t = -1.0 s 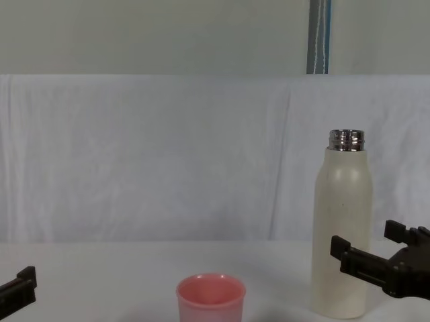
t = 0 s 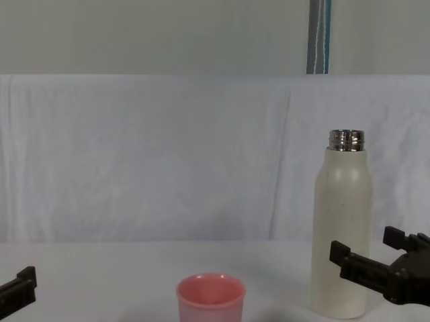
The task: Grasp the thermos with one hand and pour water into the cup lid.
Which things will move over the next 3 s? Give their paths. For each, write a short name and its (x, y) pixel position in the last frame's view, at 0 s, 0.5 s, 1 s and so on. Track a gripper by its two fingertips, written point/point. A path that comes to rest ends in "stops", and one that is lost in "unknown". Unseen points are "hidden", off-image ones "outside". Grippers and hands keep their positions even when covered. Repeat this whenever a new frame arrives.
robot's right gripper: (331, 242)/(382, 232) (328, 249)/(378, 238) (324, 255)/(372, 243) stops

